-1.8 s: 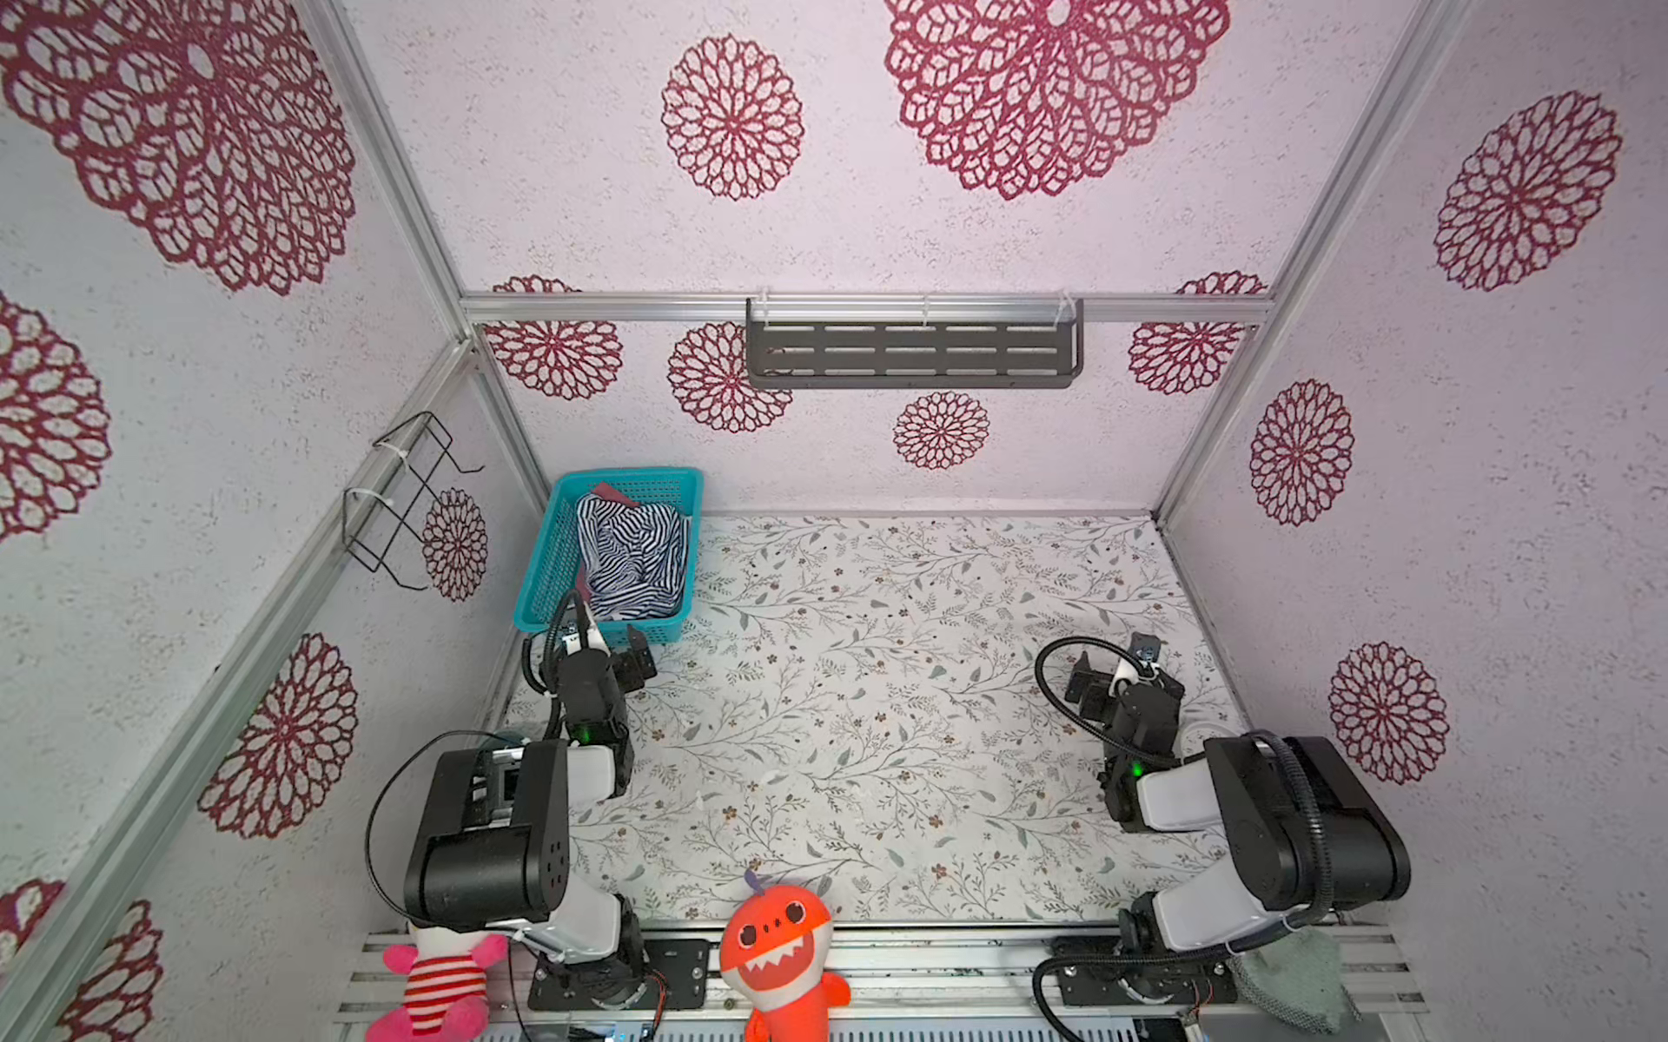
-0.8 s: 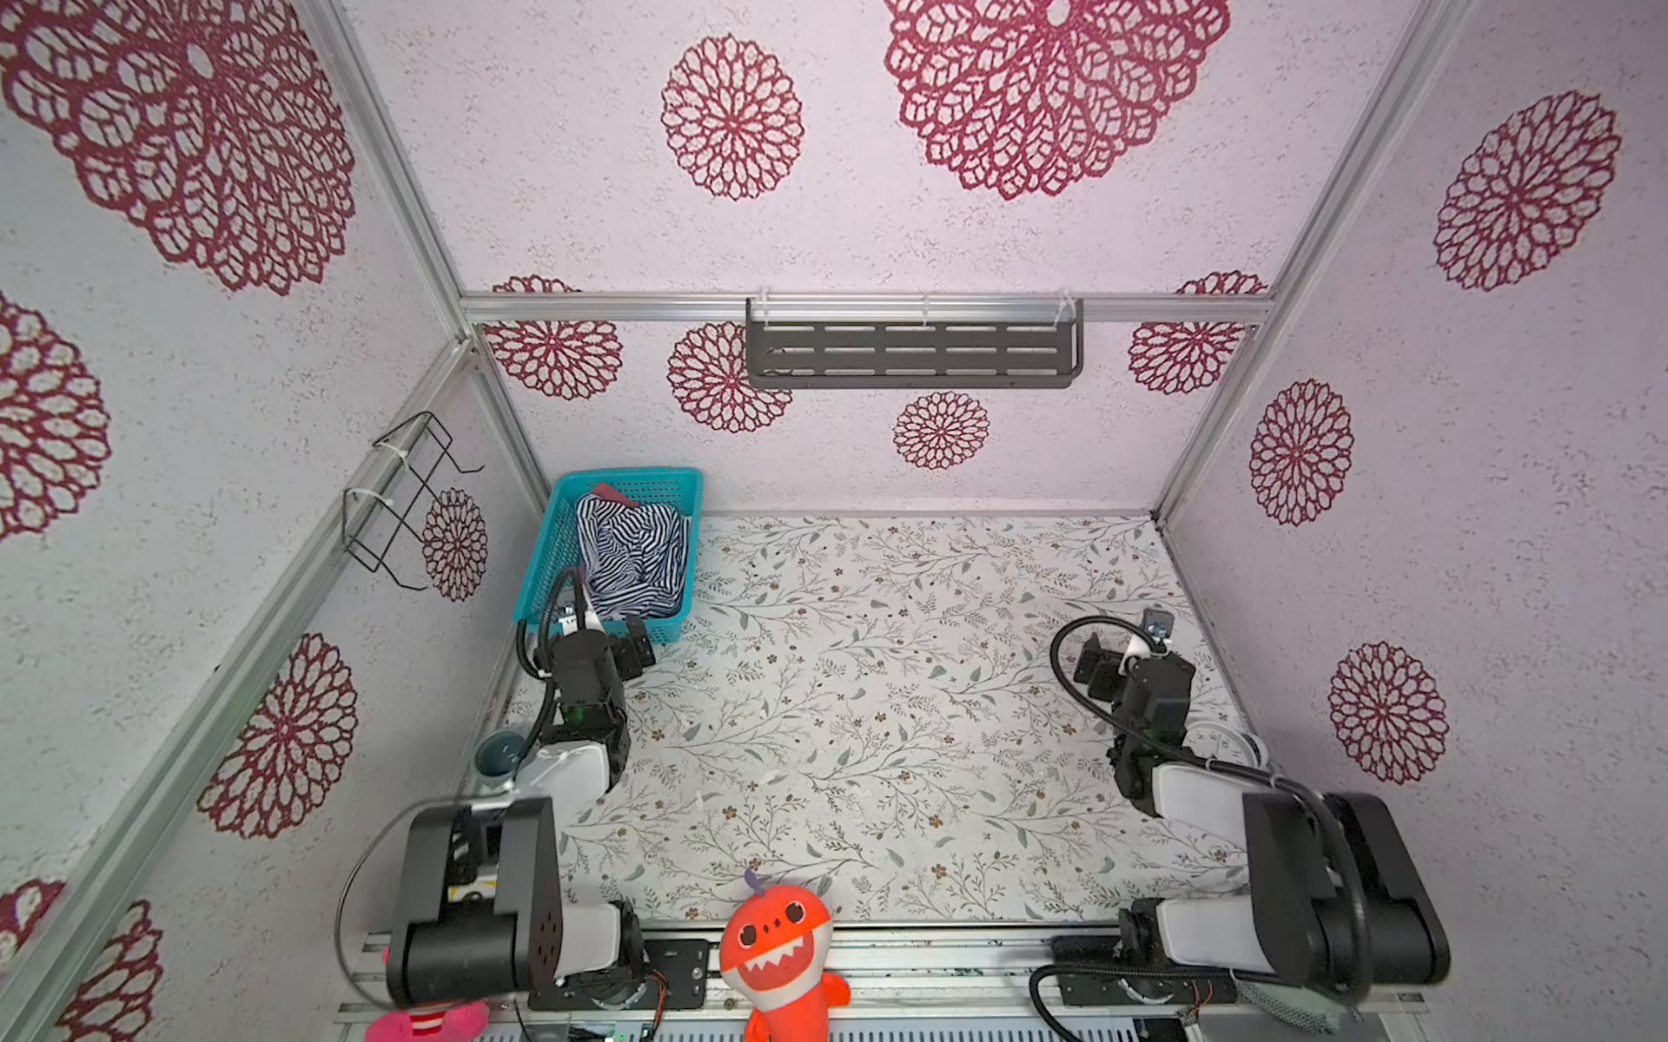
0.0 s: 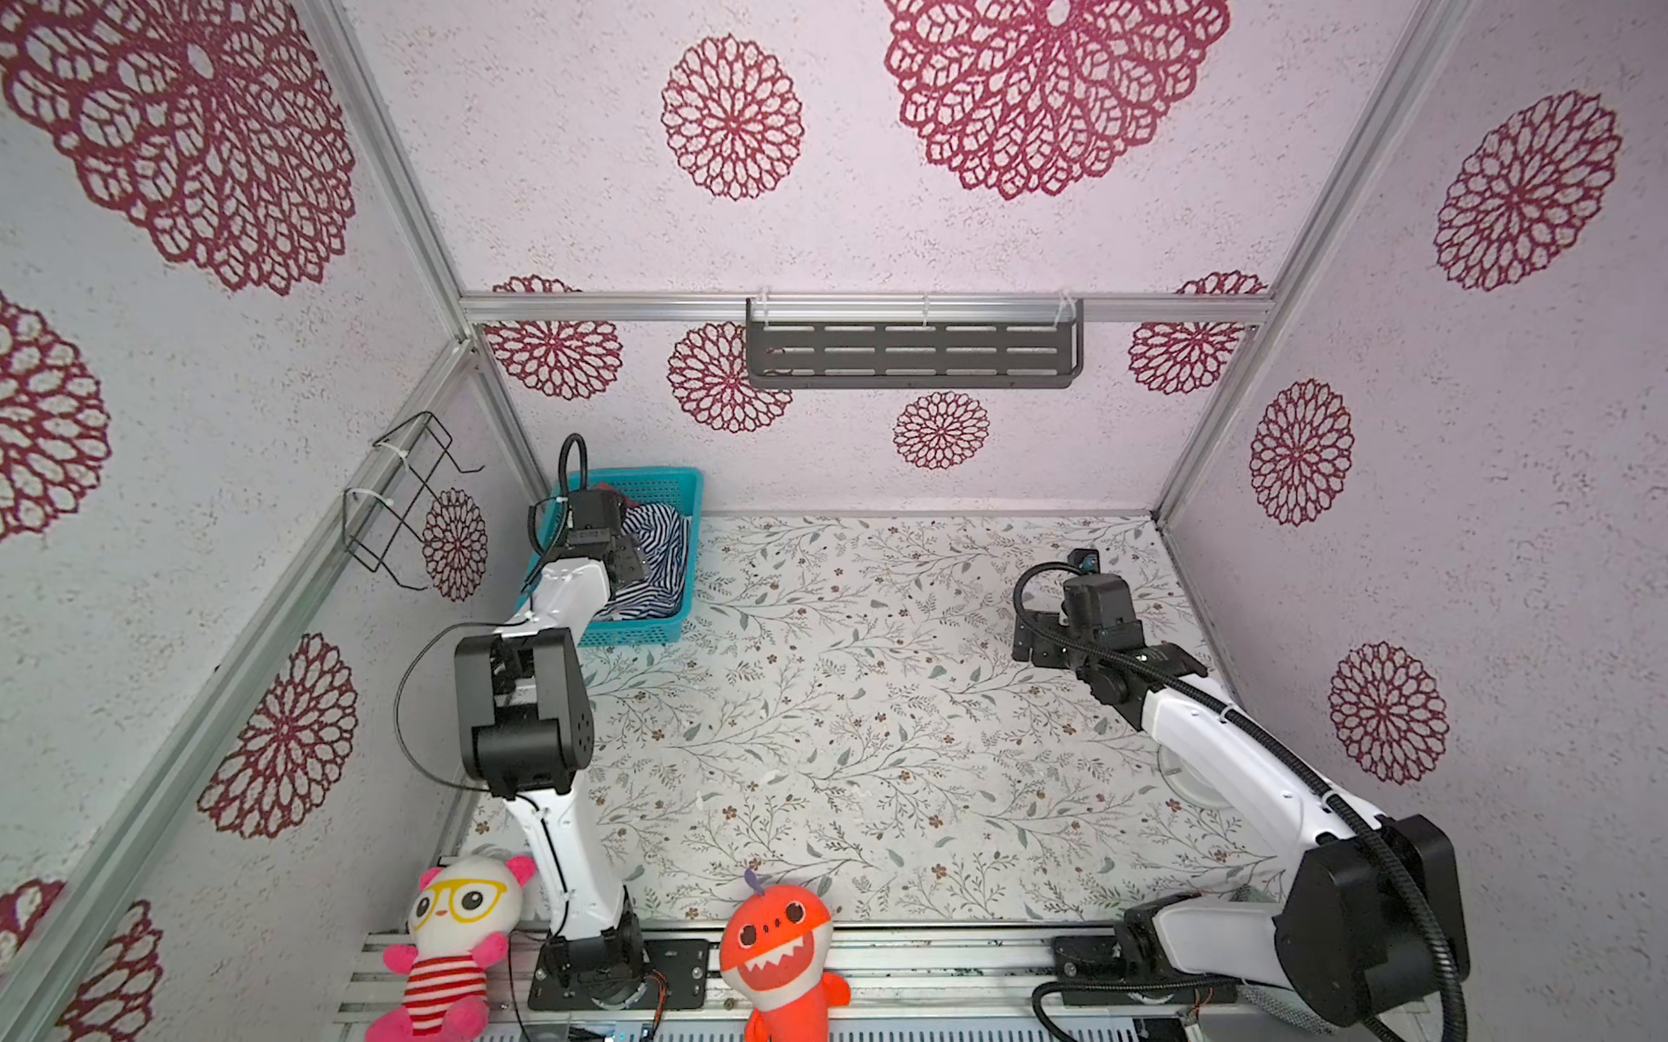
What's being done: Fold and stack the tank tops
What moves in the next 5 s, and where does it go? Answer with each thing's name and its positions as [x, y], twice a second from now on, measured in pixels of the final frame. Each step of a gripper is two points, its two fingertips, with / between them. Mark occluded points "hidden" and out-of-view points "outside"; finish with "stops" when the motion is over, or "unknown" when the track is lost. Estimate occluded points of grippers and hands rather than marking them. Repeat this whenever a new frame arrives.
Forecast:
navy and white striped tank top: [631, 555] [631, 555] [633, 552] [789, 527] [894, 623] [933, 663] [929, 666] [924, 668] [937, 673] [982, 684] [1009, 690]
robot's left gripper: [575, 579]/[625, 560] [609, 572]/[610, 572] [632, 429]/[633, 428] [853, 364]/[854, 364] [879, 493]/[880, 493] [895, 660]/[925, 671] [818, 592]/[842, 588] [873, 623]/[902, 616] [897, 597]/[905, 595] [878, 611]/[895, 607] [902, 670]/[934, 658]
robot's right gripper: [1021, 625]/[1088, 630] [1015, 640]/[1082, 643] [1011, 613]/[1067, 621] [1033, 598]/[1083, 611] [1046, 636]/[1095, 648] [1048, 674]/[1100, 686] [976, 732]/[1002, 735] [930, 741]/[956, 749] [942, 739]/[944, 739] [1080, 701]/[1083, 702] [1078, 710]/[1080, 711]

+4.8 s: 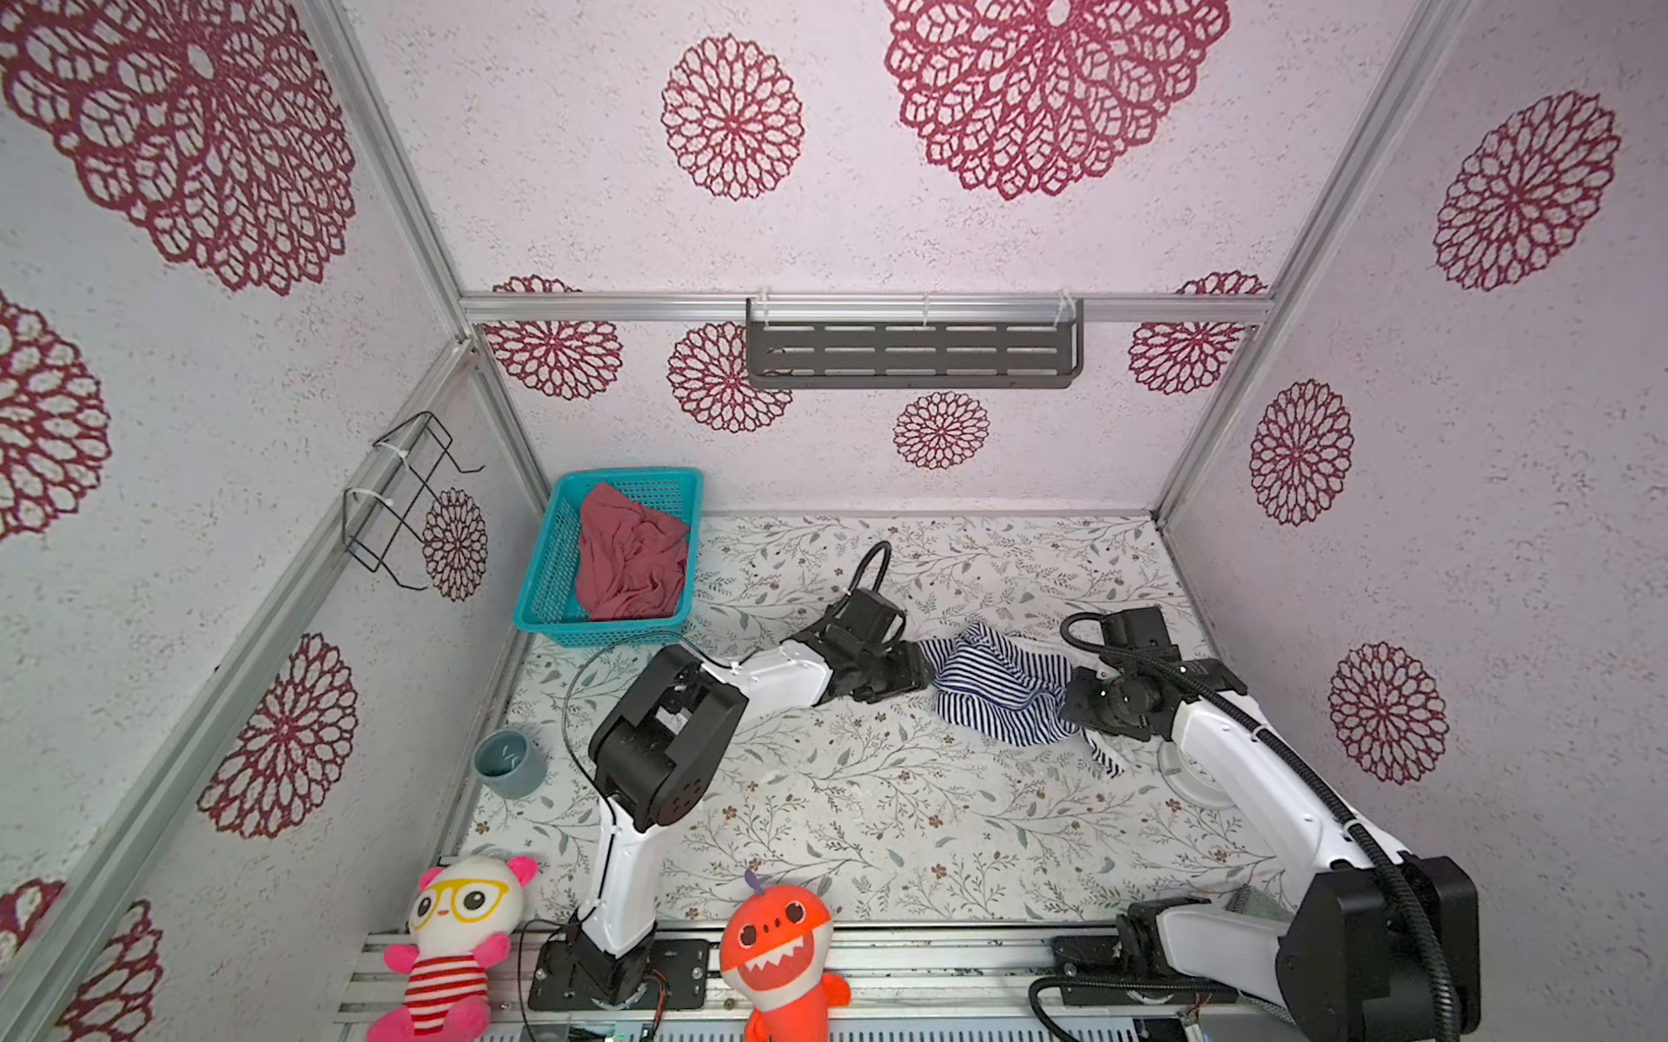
navy and white striped tank top: [1009, 690] [1009, 690] [995, 652] [961, 589] [929, 656] [917, 677] [915, 680] [915, 680] [911, 641] [890, 585] [866, 576]
robot's left gripper: [901, 679]/[931, 670] [904, 655]/[933, 639] [931, 643]/[932, 643] [834, 430]/[834, 430] [821, 634]/[822, 634] [792, 695]/[793, 694] [791, 711]/[791, 711] [791, 711]/[792, 710] [791, 631]/[792, 631] [726, 457]/[727, 457] [717, 441]/[718, 441]
robot's right gripper: [1079, 709]/[1082, 710] [1078, 711]/[1080, 712] [1079, 695]/[1081, 695] [1095, 563]/[1098, 563] [1017, 694]/[1040, 694] [1027, 708]/[1045, 712] [1013, 688]/[1036, 697] [1014, 694]/[1032, 701] [1042, 640]/[1044, 640] [1129, 512]/[1131, 513] [1068, 498]/[1070, 498]

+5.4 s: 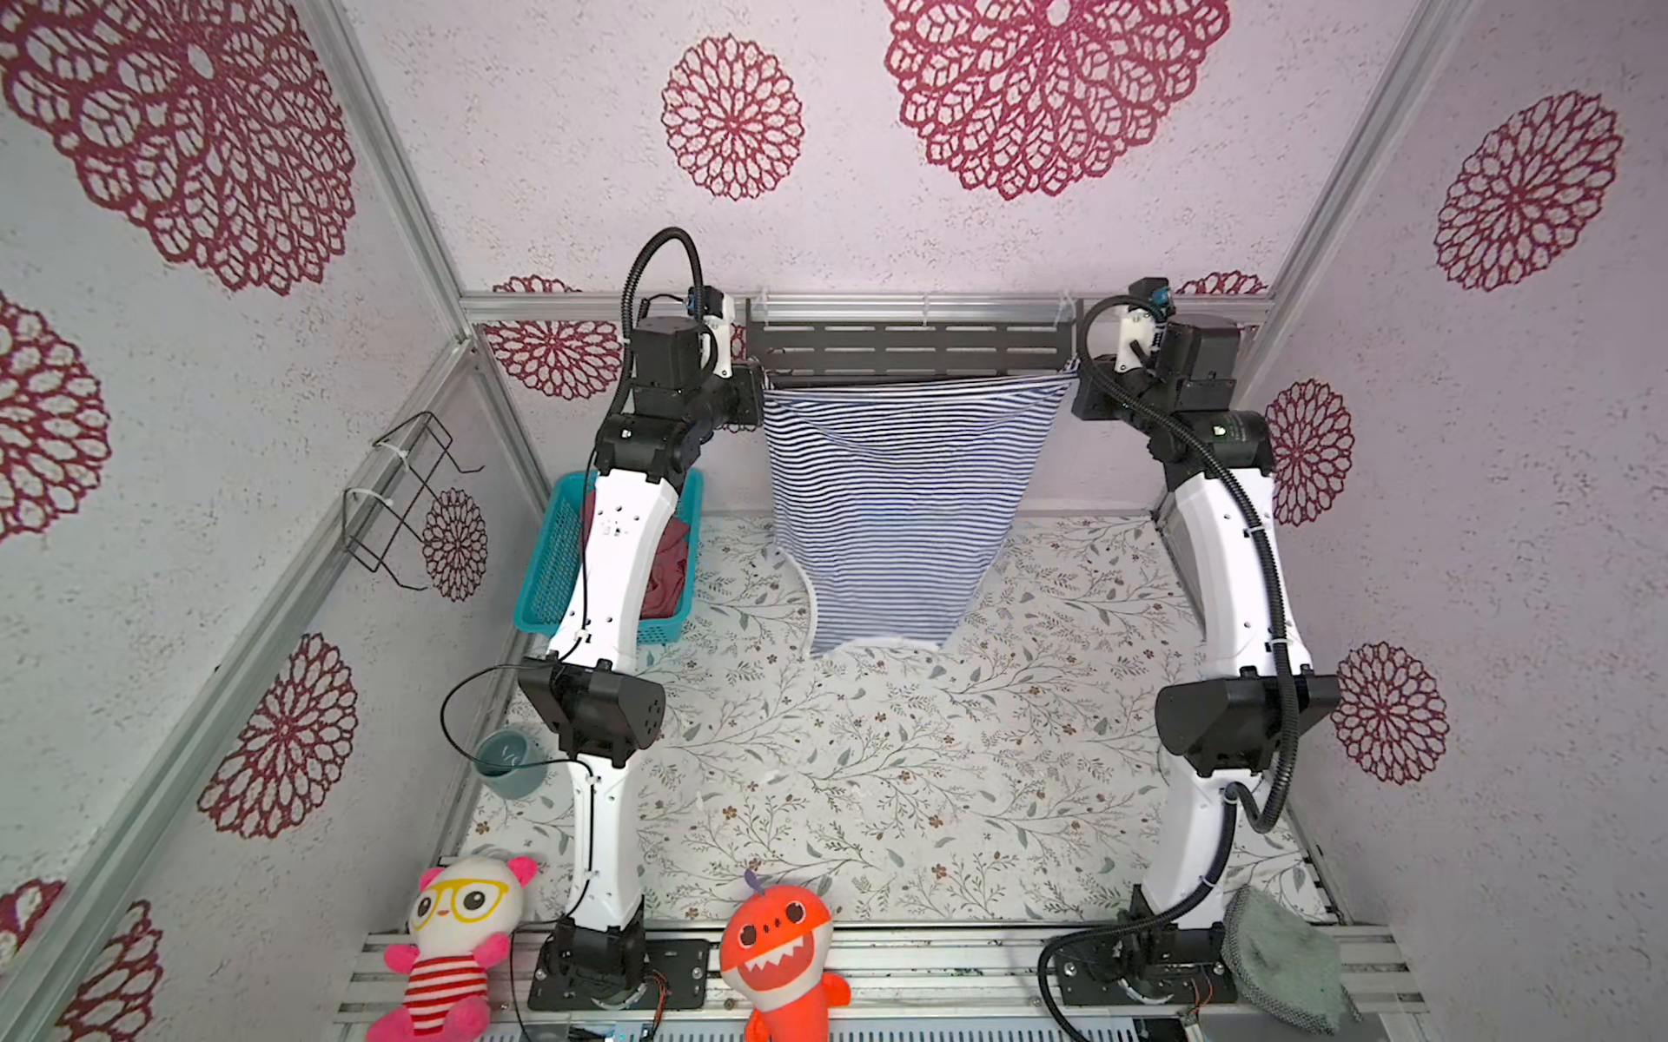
navy and white striped tank top: [902, 498] [910, 479] [917, 599] [910, 714] [898, 708] [895, 675] [894, 664] [891, 667] [871, 672] [873, 669] [888, 672]
robot's left gripper: [755, 370]/[756, 370] [748, 432]/[749, 432] [746, 490]/[747, 490] [709, 547]/[710, 547] [756, 542]/[757, 542] [730, 498]/[777, 497] [791, 611]/[820, 608] [815, 579]/[837, 573] [825, 570]/[855, 562] [755, 653]/[789, 646] [764, 758]/[780, 753]
robot's right gripper: [1085, 365]/[1087, 365] [1095, 426]/[1097, 425] [1174, 499]/[1177, 499] [1191, 563]/[1194, 563] [1063, 568]/[1065, 568] [1021, 503]/[1071, 512] [989, 648]/[1006, 649] [998, 679]/[1006, 681] [936, 741]/[957, 742] [980, 618]/[1013, 617] [1014, 606]/[1025, 605]

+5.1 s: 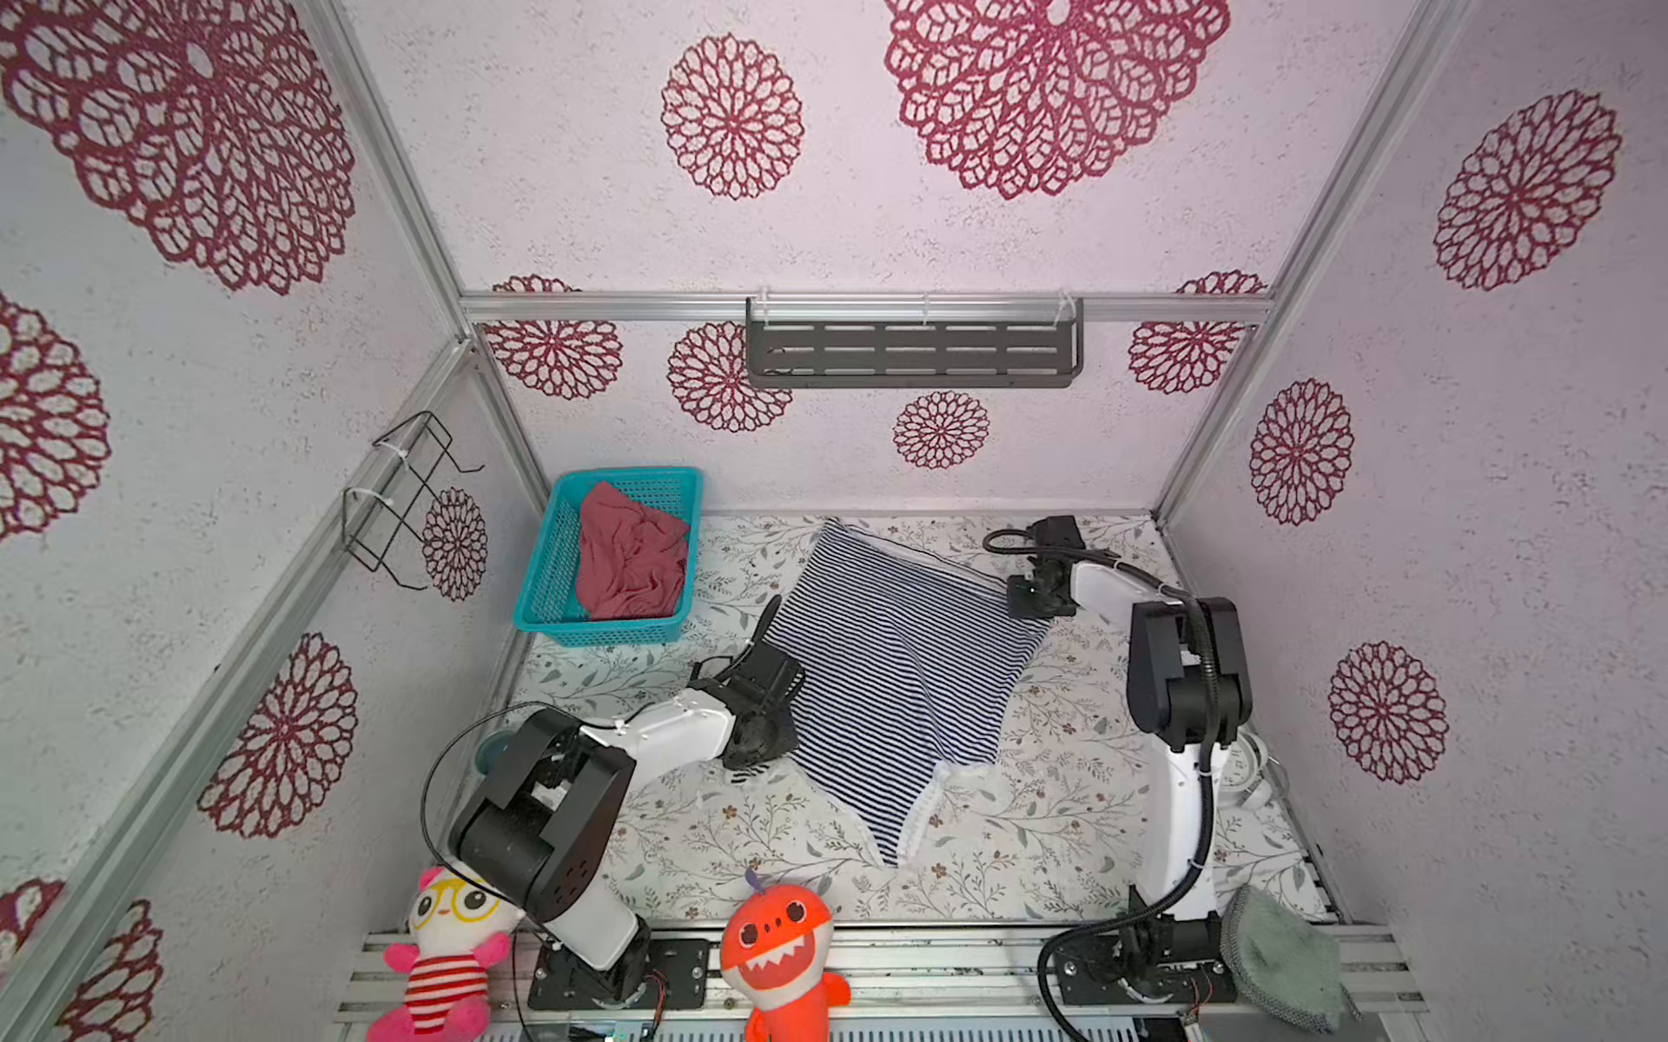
robot's left gripper: [773, 748]/[774, 747] [766, 646]/[766, 646] [724, 608]/[762, 610] [800, 703]/[834, 705] [771, 694]/[800, 689] [769, 693]/[798, 689] [768, 694]/[796, 689] [756, 692]/[783, 686] [754, 694]/[782, 688] [746, 697]/[774, 691] [730, 740]/[775, 724]
robot's right gripper: [1025, 607]/[1027, 607] [1084, 691]/[1086, 692] [1050, 688]/[1096, 699] [987, 663]/[1038, 664] [1027, 667]/[1078, 673] [984, 668]/[1037, 667] [1019, 677]/[1073, 682] [1054, 643]/[1109, 654] [982, 580]/[1030, 584] [1030, 572]/[1078, 581] [1043, 647]/[1095, 651]

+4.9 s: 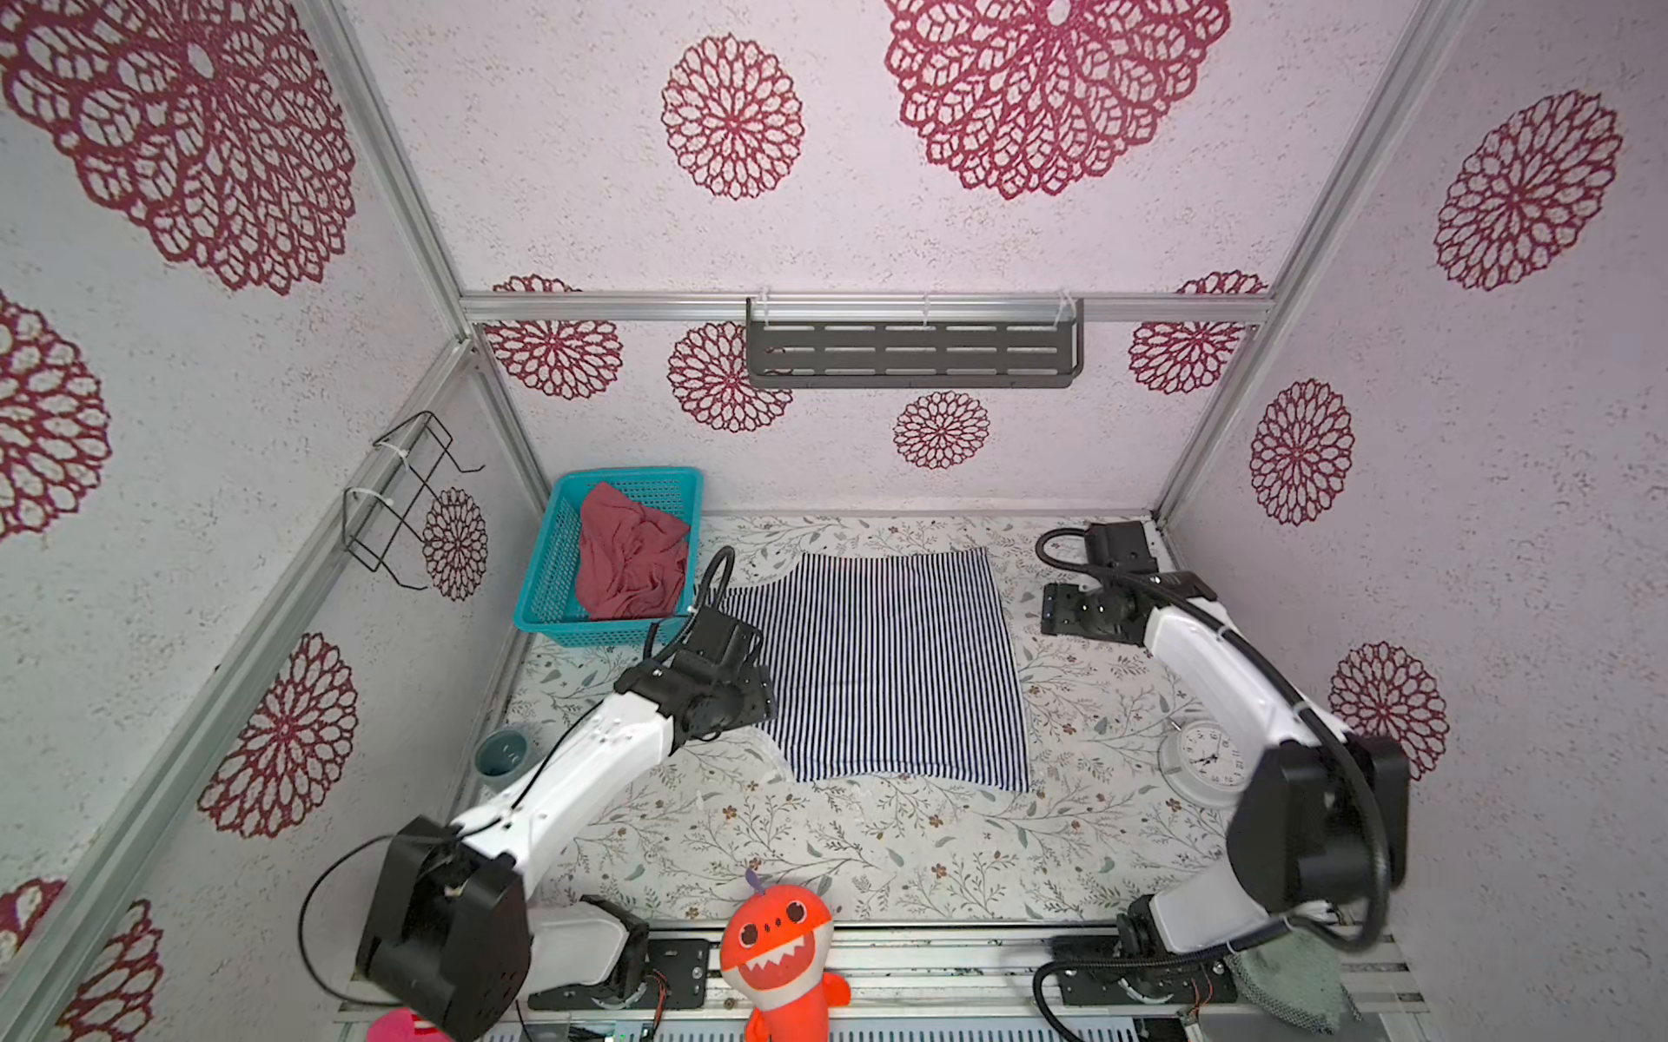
robot's left gripper: [720, 712]/[769, 699] [760, 801]/[791, 773] [785, 793]/[804, 768] [789, 788]/[802, 769] [790, 784]/[792, 781] [780, 790]/[782, 789] [772, 742]/[773, 741] [779, 704]/[780, 704] [764, 656]/[790, 650] [763, 645]/[793, 640] [792, 686]/[818, 680]
robot's right gripper: [1045, 616]/[1100, 622] [1055, 781]/[1084, 785] [1029, 785]/[1046, 789] [1016, 778]/[1034, 783] [1017, 789]/[1031, 793] [1030, 788]/[1032, 789] [1039, 758]/[1041, 759] [1039, 705]/[1041, 705] [1015, 642]/[1034, 644] [1003, 672]/[1026, 674] [989, 697]/[1005, 699]

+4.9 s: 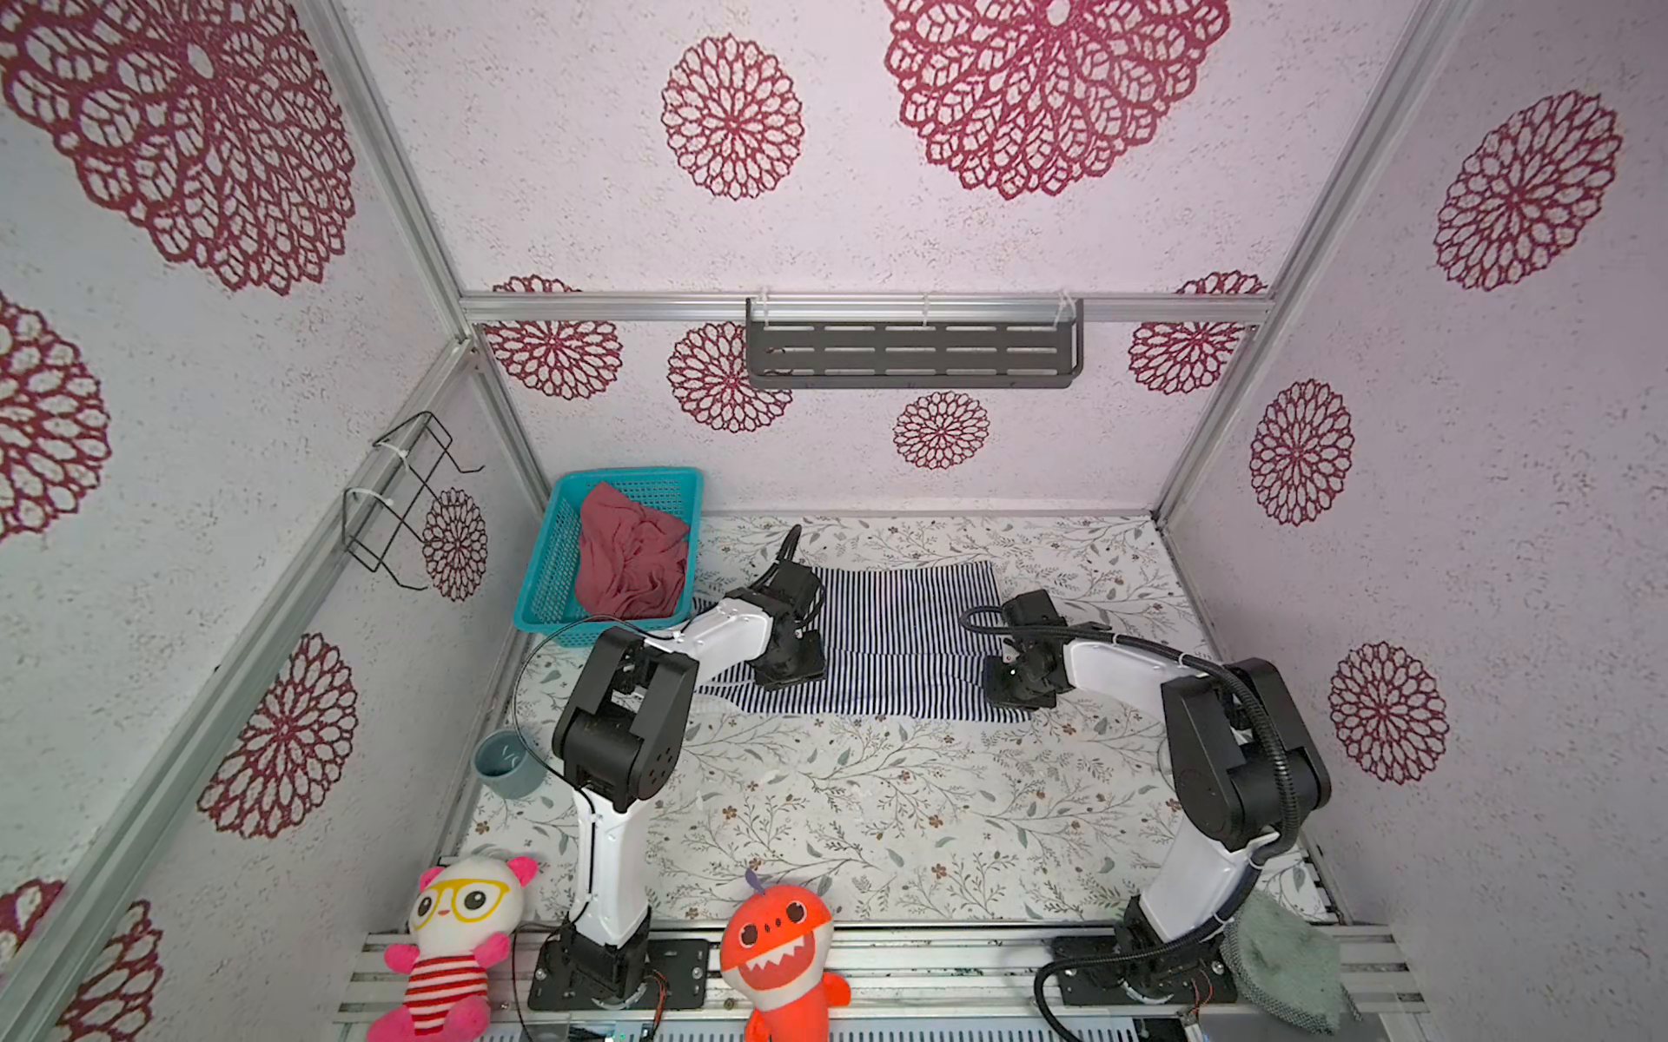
navy and white striped tank top: [868, 646] [873, 689] [876, 706] stops
robot's left gripper: [792, 682]/[819, 677] [783, 754]/[810, 747] [798, 670]/[827, 665] [791, 705]/[811, 701] [791, 718]/[792, 718] [772, 624]/[805, 622] [781, 599]/[814, 601] [792, 616]/[817, 617] [801, 616]/[808, 616] [799, 628]/[802, 628] [795, 639]/[798, 639]
robot's right gripper: [988, 696]/[1003, 698] [1017, 756]/[1037, 759] [1027, 709]/[1051, 713] [1016, 715]/[1018, 715] [1010, 691]/[1013, 691] [996, 652]/[1031, 654] [991, 613]/[1019, 612] [981, 607]/[1003, 607] [990, 609]/[991, 609] [994, 610]/[996, 610] [1003, 630]/[1005, 630]

